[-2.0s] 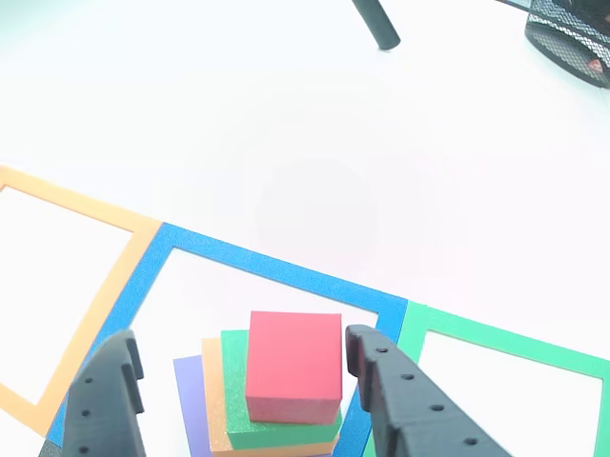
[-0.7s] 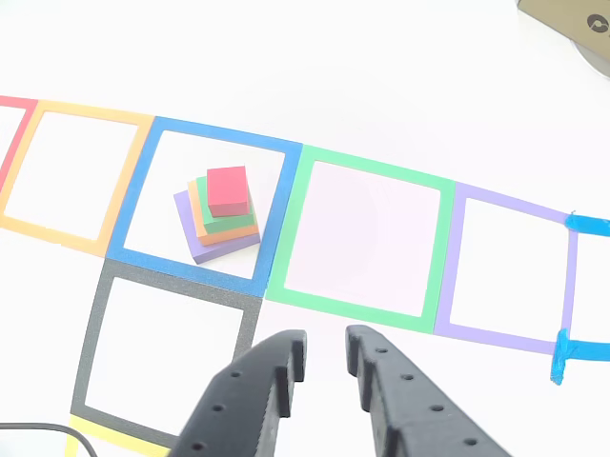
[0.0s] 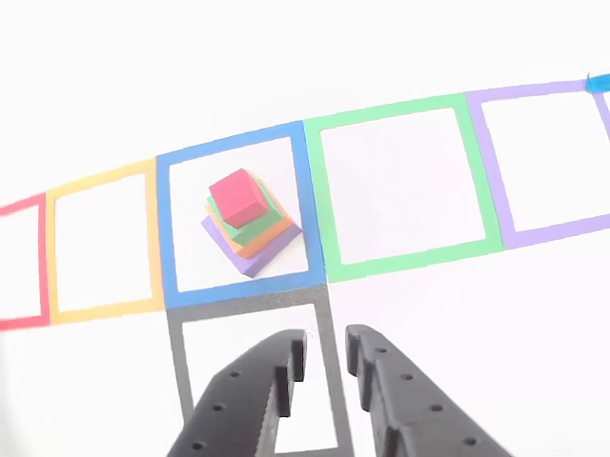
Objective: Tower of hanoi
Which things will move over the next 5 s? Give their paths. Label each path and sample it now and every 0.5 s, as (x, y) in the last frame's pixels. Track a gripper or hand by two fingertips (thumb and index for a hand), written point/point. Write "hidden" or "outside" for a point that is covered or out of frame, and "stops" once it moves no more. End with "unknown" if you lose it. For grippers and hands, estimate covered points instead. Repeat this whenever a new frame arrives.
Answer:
red cube: (238, 198) (183, 231) (128, 265) (72, 298) (30, 321) (5, 387) (8, 427) (19, 447) stops
green block: (244, 211) (202, 240) (159, 268) (117, 296) (70, 315) (25, 365) (35, 411) (57, 435) stops
orange block: (249, 218) (217, 243) (185, 268) (152, 292) (106, 308) (57, 355) (71, 397) (93, 423) stops
purple block: (252, 228) (231, 252) (210, 276) (189, 300) (145, 311) (97, 353) (110, 388) (132, 410) stops

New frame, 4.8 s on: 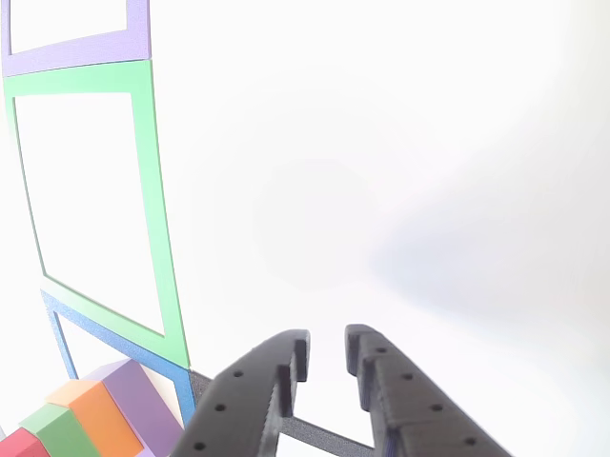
orange block: (93, 423) (93, 423) (93, 423) (93, 423) (93, 423) (93, 423) (93, 423) (93, 423) (95, 425) (104, 438) (110, 446)
human hand: outside outside outside outside outside outside outside outside (135, 441)/(53, 388) (150, 428)/(69, 396) (159, 420)/(78, 401)

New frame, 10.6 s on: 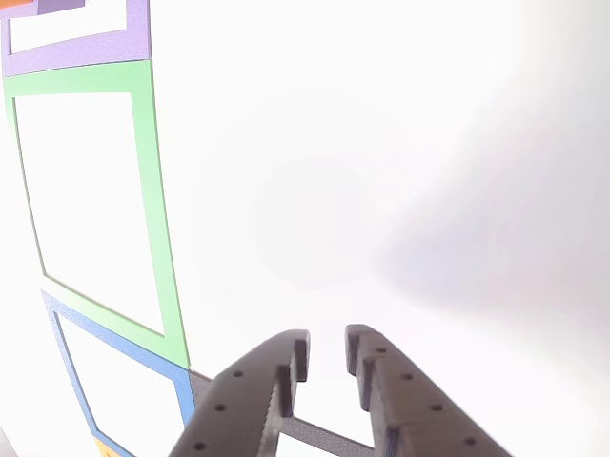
red cube: hidden hidden hidden hidden hidden hidden hidden hidden hidden (455, 177) (366, 339)
green block: hidden hidden hidden hidden hidden hidden hidden hidden hidden (459, 196) (367, 357)
orange block: (13, 3) (13, 3) (13, 3) (13, 3) (13, 3) (13, 3) (13, 4) (12, 8) hidden (465, 215) (368, 373)
purple block: (44, 6) (44, 6) (44, 6) (44, 6) (44, 6) (44, 6) (44, 7) (44, 10) hidden (466, 229) (363, 386)
black gripper: (303, 332)/(352, 328) (303, 332)/(352, 328) (303, 332)/(352, 328) (303, 332)/(352, 328) (303, 332)/(352, 328) (303, 332)/(352, 328) (303, 332)/(352, 328) (303, 332)/(352, 328) (304, 332)/(352, 328) (303, 332)/(353, 328) (274, 332)/(352, 328)

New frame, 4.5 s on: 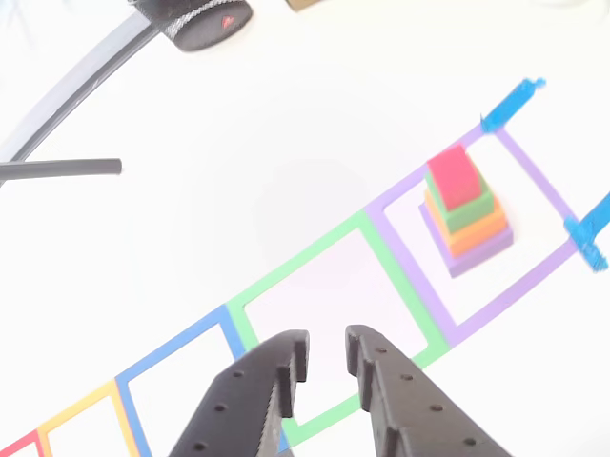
red cube: (455, 177) (366, 339) (313, 395) (348, 439) (323, 407) (273, 403) (258, 389) (278, 376) (291, 362) (300, 349) (300, 342)
green block: (459, 196) (367, 357) (312, 412) (347, 450) (322, 430) (275, 432) (261, 425) (279, 416) (292, 405) (305, 395) (317, 394)
orange block: (465, 215) (368, 373) (302, 419) hidden (317, 444) (272, 447) (258, 444) (275, 439) (289, 432) (302, 426) (314, 425)
purple block: (466, 229) (363, 386) (298, 431) hidden (310, 452) (265, 453) (252, 452) (269, 449) (281, 446) (293, 442) (304, 442)
black gripper: (303, 332)/(353, 328) (274, 332)/(352, 328) (162, 331)/(352, 328) (142, 332)/(352, 328) (114, 336)/(353, 328) (91, 339)/(353, 328) (81, 341)/(353, 328) (81, 341)/(353, 328) (105, 338)/(353, 328) (167, 332)/(354, 328) (242, 329)/(358, 328)

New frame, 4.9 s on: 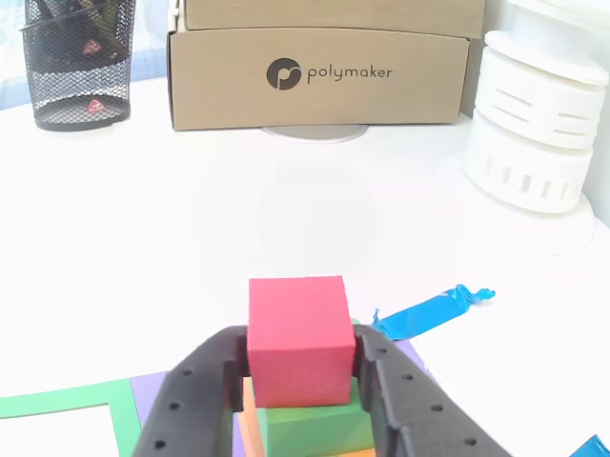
green block: (313, 389) (334, 414) (360, 402) (389, 367) (418, 253) (530, 248) hidden hidden hidden hidden hidden
orange block: (311, 423) (327, 436) (353, 419) (384, 381) (412, 266) (512, 269) (551, 272) (591, 276) (596, 266) (596, 247) (596, 225)
purple block: (301, 441) (316, 448) (343, 427) (377, 387) (404, 275) (495, 287) (534, 299) (574, 311) (578, 307) (576, 290) (577, 270)
black gripper: (242, 329)/(357, 328) (242, 329)/(358, 328) (242, 329)/(358, 328) (242, 329)/(358, 328) (242, 329)/(358, 328) (242, 329)/(358, 328) (242, 329)/(358, 328) (242, 329)/(358, 328) (242, 329)/(358, 328) (242, 329)/(358, 328) (181, 330)/(354, 328)

